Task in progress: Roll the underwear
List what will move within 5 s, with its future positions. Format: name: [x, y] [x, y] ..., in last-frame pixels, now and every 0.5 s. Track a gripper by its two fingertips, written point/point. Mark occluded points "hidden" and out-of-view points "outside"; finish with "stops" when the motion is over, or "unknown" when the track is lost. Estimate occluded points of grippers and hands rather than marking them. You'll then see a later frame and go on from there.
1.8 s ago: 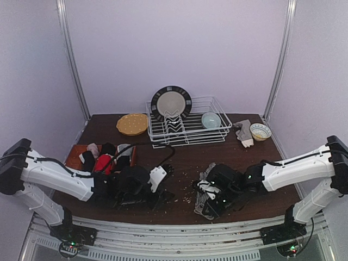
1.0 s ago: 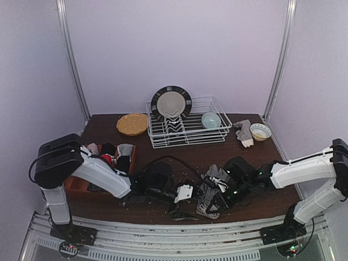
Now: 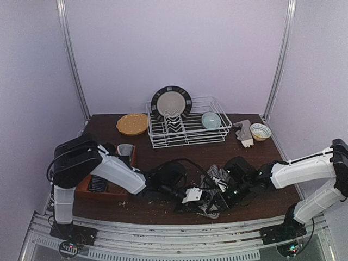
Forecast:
grey striped underwear: [213, 191] [213, 192] [215, 193] [215, 193] [214, 192] [212, 188] [210, 185] [209, 186] [210, 186] [210, 188] [210, 193]
left gripper: [208, 207]/[205, 213] [207, 208]/[204, 213] [209, 205]/[207, 209] [211, 200]/[208, 203] [209, 199]/[206, 202] [205, 199]/[201, 202] [200, 197]/[193, 201] [187, 186]/[175, 193] [175, 182]/[162, 192] [175, 184]/[162, 195] [179, 193]/[170, 206]
right gripper: [207, 210]/[210, 213] [209, 197]/[213, 202] [216, 193]/[220, 197] [219, 197]/[225, 204] [218, 198]/[223, 205] [215, 198]/[220, 206] [211, 198]/[216, 207] [202, 196]/[213, 207] [198, 201]/[210, 212] [199, 201]/[210, 212] [204, 204]/[212, 213]

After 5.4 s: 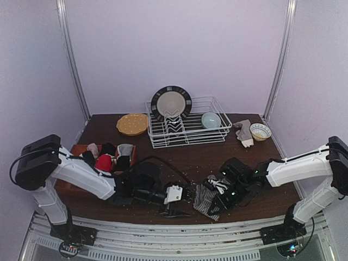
grey striped underwear: [211, 197] [211, 198] [211, 198] [211, 197] [209, 195] [208, 193] [207, 192] [210, 190] [212, 190] stops
left gripper: [195, 195]/[191, 216] [203, 203]/[199, 213] [204, 205]/[201, 211] [202, 206]/[200, 210] [200, 204]/[197, 207] [199, 202]/[196, 205] [200, 201]/[198, 204] [193, 197]/[188, 200] [197, 195]/[191, 211] [207, 201]/[201, 212] [213, 204]/[208, 209]
right gripper: [208, 212]/[212, 215] [207, 212]/[211, 215] [207, 207]/[211, 211] [209, 201]/[213, 205] [208, 207]/[220, 215] [207, 211]/[222, 222] [208, 213]/[220, 223] [210, 205]/[217, 211] [209, 202]/[213, 205] [211, 202]/[214, 205] [213, 202]/[217, 205]

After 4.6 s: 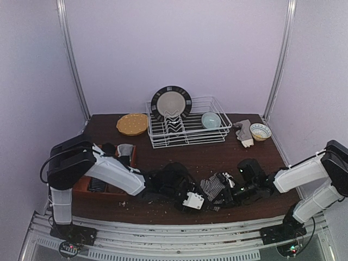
grey striped underwear: [213, 191] [214, 193] [214, 197] [208, 207] [210, 209] [210, 210] [209, 210] [211, 211] stops
left gripper: [210, 204]/[204, 210] [212, 204]/[208, 209] [210, 204]/[206, 209] [201, 211]/[198, 215] [204, 214]/[201, 217] [205, 215]/[202, 218] [204, 215]/[201, 218] [206, 215]/[203, 219] [207, 214]/[204, 220] [209, 214]/[206, 221] [208, 212]/[204, 219]
right gripper: [212, 202]/[215, 206] [214, 201]/[217, 205] [218, 197]/[221, 202] [216, 206]/[222, 211] [213, 215]/[223, 222] [211, 219]/[224, 227] [209, 219]/[223, 228] [211, 219]/[224, 228] [213, 220]/[225, 228] [215, 221]/[226, 229] [216, 213]/[224, 221]

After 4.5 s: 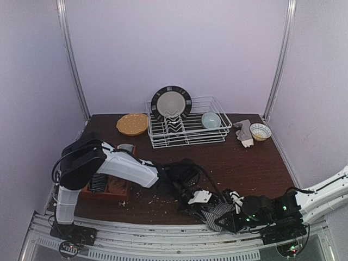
grey striped underwear: [214, 214] [213, 212] [211, 210] [210, 207] [209, 204] [209, 201] [208, 203] [207, 206] [207, 206] [205, 205] [202, 202]
left gripper: [209, 214]/[206, 221] [207, 212]/[203, 219] [205, 211]/[200, 217] [203, 209]/[198, 215] [201, 207]/[197, 212] [199, 206]/[196, 210] [198, 208]/[195, 211] [197, 208]/[193, 211] [197, 200]/[191, 204] [196, 199]/[189, 204] [194, 196]/[186, 202]
right gripper: [215, 221]/[226, 229] [216, 212]/[224, 221] [218, 204]/[222, 212] [220, 198]/[222, 205] [222, 193]/[226, 200] [224, 188]/[229, 194] [215, 203]/[227, 212] [206, 218]/[223, 229] [202, 224]/[218, 234] [199, 223]/[214, 234] [197, 221]/[209, 232]

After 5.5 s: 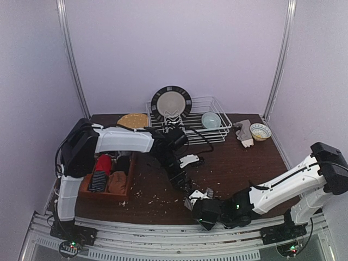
grey striped underwear: [201, 202] [203, 204] [208, 204] [205, 203] [201, 201] [200, 200] [199, 200] [199, 201] [195, 201] stops
left gripper: [192, 188]/[185, 192] [189, 163]/[175, 169] [189, 188]/[175, 202] [192, 191]/[183, 202] [190, 194]/[186, 203] [194, 193]/[189, 199] [195, 192]/[192, 197] [194, 192]/[191, 196] [191, 192]/[189, 196] [187, 192]/[184, 196] [186, 190]/[183, 194]
right gripper: [196, 219]/[208, 230] [198, 212]/[209, 225] [200, 207]/[208, 212] [195, 204]/[202, 209] [191, 202]/[200, 208] [189, 203]/[199, 209] [196, 204]/[204, 209] [210, 208]/[217, 216] [203, 198]/[208, 208] [196, 193]/[205, 204] [184, 201]/[193, 214]

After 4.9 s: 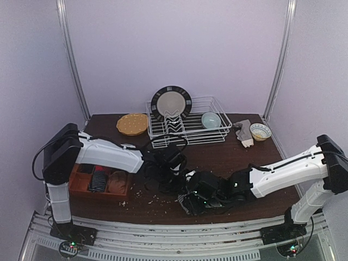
grey striped underwear: [193, 200] [191, 199] [193, 198] [195, 198] [197, 198] [198, 198] [197, 198] [195, 197] [194, 197] [183, 193] [124, 173]
left gripper: [186, 190]/[183, 194] [186, 190]/[183, 194] [192, 190]/[189, 197] [195, 190]/[192, 196] [197, 190]/[194, 195] [198, 190]/[196, 194] [199, 191]/[196, 194] [198, 191]/[195, 195] [197, 191]/[194, 195] [186, 187]/[183, 191] [128, 167]/[126, 172]
right gripper: [183, 201]/[192, 214] [186, 201]/[194, 214] [189, 199]/[197, 207] [195, 198]/[201, 204] [200, 198]/[205, 204] [199, 201]/[205, 207] [196, 204]/[203, 211] [195, 203]/[202, 211] [192, 203]/[201, 210] [194, 202]/[202, 210] [203, 196]/[211, 205]

